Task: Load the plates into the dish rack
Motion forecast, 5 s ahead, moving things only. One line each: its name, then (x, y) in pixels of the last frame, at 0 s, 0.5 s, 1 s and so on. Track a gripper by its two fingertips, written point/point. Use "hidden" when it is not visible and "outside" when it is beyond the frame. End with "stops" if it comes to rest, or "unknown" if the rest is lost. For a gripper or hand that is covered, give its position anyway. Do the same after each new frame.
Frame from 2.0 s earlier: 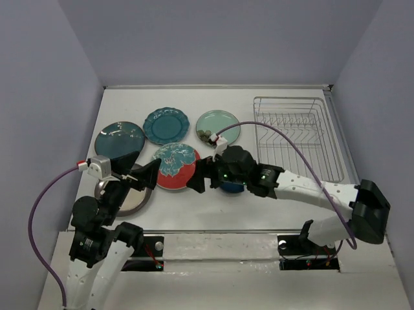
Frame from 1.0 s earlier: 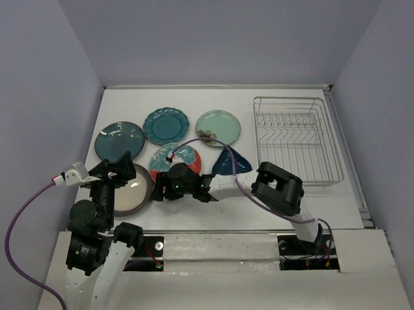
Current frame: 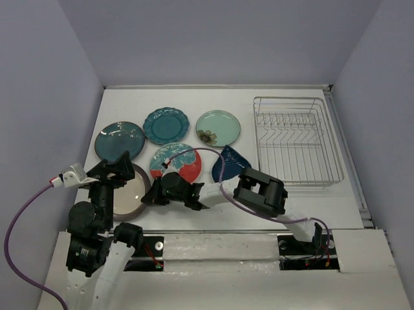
cream plate with grey rim: (122, 192) (167, 161) (257, 100) (333, 105) (329, 106) (333, 106) (326, 113) (320, 117) stops
robot's left gripper: (106, 158)/(126, 150) (109, 157)/(130, 151) (112, 157)/(132, 153) (117, 157)/(136, 156) (118, 158)/(138, 159) (120, 158)/(139, 159) (119, 158)/(138, 159) (127, 155)/(146, 153) (146, 167)/(162, 157) (152, 182)/(165, 171) (151, 185)/(160, 174)
robot's right gripper: (143, 198)/(143, 198) (178, 168)/(178, 168) (279, 112)/(280, 112) (340, 123)/(341, 123) (340, 120)/(341, 121) (350, 114)/(351, 114) (338, 124)/(339, 124) (329, 115)/(347, 123) (322, 107)/(337, 118) (261, 137)/(274, 140) (249, 146)/(262, 148)

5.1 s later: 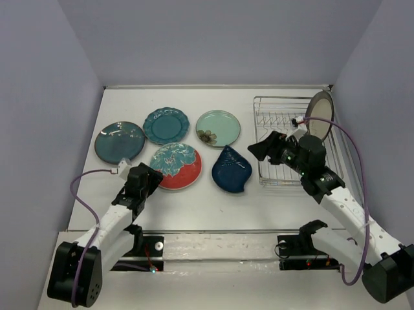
red and teal floral plate: (175, 166) (176, 165) (176, 165) (176, 165) (184, 160) (197, 163) (217, 149) (279, 106) hidden hidden (312, 112)
robot's left gripper: (152, 182)/(160, 173) (155, 179)/(158, 174) (156, 173)/(156, 173) (152, 173)/(152, 173) (156, 163)/(156, 163) (169, 163)/(169, 163) (162, 153)/(172, 151) (161, 159)/(178, 164) (164, 163)/(180, 170) stops
robot's right gripper: (248, 147)/(260, 148) (239, 152)/(252, 153) (235, 154)/(248, 154) (216, 166)/(229, 164) (208, 169)/(222, 168) (202, 165)/(211, 162) (224, 147)/(225, 147) (297, 100)/(299, 100) (325, 95)/(328, 95) (326, 108)/(329, 108) (325, 108)/(328, 108)

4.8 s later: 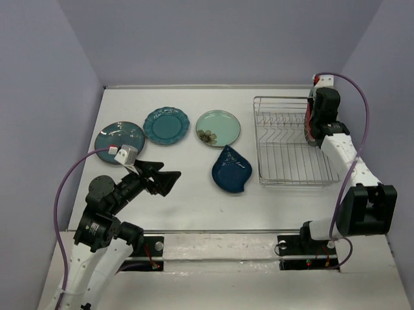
red and teal floral plate: (312, 112) (310, 112) (306, 115) (303, 120) stops
navy leaf-shaped plate: (232, 170) (232, 170) (232, 170) (232, 170) (232, 170) (232, 170) (232, 169) (218, 164) (210, 164) (217, 157) (290, 104)
robot's left gripper: (164, 163)/(180, 171) (164, 163)/(180, 171) (164, 163)/(180, 171) (173, 164)/(188, 166) (187, 175)/(205, 174) (202, 168)/(218, 167) (219, 165)/(219, 165) (196, 168)/(196, 168) (189, 163)/(189, 163) (177, 155)/(196, 158) (167, 155)/(186, 160)
robot's right gripper: (324, 110)/(327, 110) (325, 104)/(327, 104) (313, 116)/(316, 116) (303, 120)/(320, 124) (307, 115)/(329, 125) (291, 132)/(309, 138) (278, 142)/(291, 146) (243, 161)/(256, 160) (216, 172)/(227, 169) (227, 157)/(230, 156) (299, 107)/(303, 107)

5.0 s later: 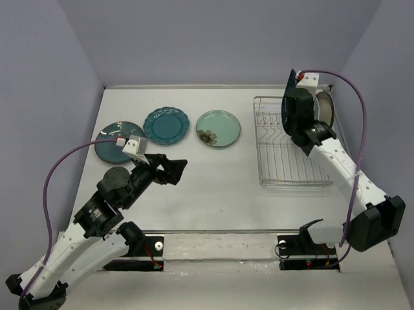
navy leaf-shaped plate: (290, 103) hidden (295, 117) (293, 121) stops
mint green flower plate: (218, 128) (218, 128) (218, 128) (218, 128) (218, 128) (218, 128) (218, 128) (219, 128) (216, 135) (208, 138) (201, 138)
robot's left gripper: (167, 155)/(186, 160) (167, 157)/(186, 163) (167, 157)/(186, 163) (170, 157)/(190, 162) (180, 160)/(199, 161) (190, 153)/(207, 149) (194, 143)/(207, 137) (201, 137)/(206, 134) (200, 135)/(200, 135) (186, 142)/(186, 142) (176, 143)/(176, 143)
robot's right gripper: (299, 107)/(303, 107) (310, 113)/(314, 112) (304, 118)/(308, 118) (298, 123)/(305, 123) (290, 106)/(311, 110) (248, 144)/(265, 143) (242, 154)/(256, 151) (239, 156)/(253, 153) (238, 158)/(251, 154) (229, 159)/(242, 157) (221, 159)/(233, 157)

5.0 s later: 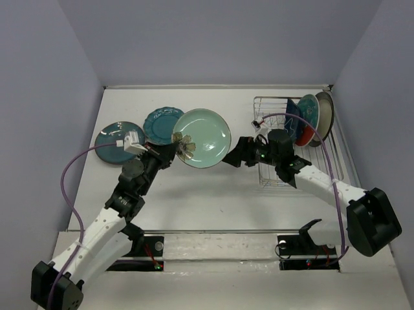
mint green flower plate: (201, 138) (202, 145) (207, 152) (214, 156) (264, 120) (287, 108) (285, 112) (281, 119) (284, 121) stops
robot's left gripper: (176, 143)/(176, 143) (175, 146)/(175, 146) (181, 150)/(181, 150) (180, 152)/(190, 150) (159, 148)/(178, 149) (156, 154)/(176, 157) (156, 154)/(176, 158) (157, 154)/(176, 157) (163, 156)/(181, 154) (159, 155)/(173, 145) (157, 148)/(165, 137)
robot's right gripper: (221, 159)/(233, 157) (222, 165)/(230, 160) (222, 163)/(231, 158) (226, 152)/(227, 152) (282, 117)/(284, 117) (300, 110)/(302, 110) (297, 110)/(299, 110) (289, 119)/(291, 119) (285, 109)/(306, 114) (255, 136)/(272, 136) (250, 143)/(265, 141)

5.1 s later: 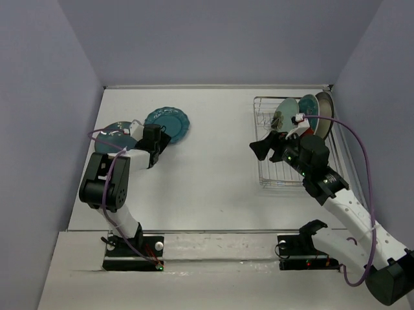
teal scalloped plate: (166, 125) (169, 119) (179, 122) (185, 136) (189, 147) (191, 151) (191, 151) (191, 151) (191, 154) (193, 152) (196, 152)
robot's left gripper: (159, 146)/(167, 136) (166, 136)/(166, 134) (169, 132)/(169, 132) (168, 135)/(168, 135) (168, 149)/(168, 149) (172, 159)/(172, 158) (172, 161)/(179, 153) (177, 156)/(177, 156) (172, 154)/(172, 154) (174, 158)/(174, 158) (166, 142)/(177, 140)
robot's right gripper: (250, 144)/(265, 141) (248, 145)/(262, 142) (245, 142)/(259, 139) (223, 145)/(235, 145) (198, 152)/(212, 153) (203, 157)/(215, 157) (204, 159)/(212, 158) (203, 159)/(215, 159) (202, 154)/(218, 153) (204, 158)/(212, 157) (220, 148)/(221, 148)

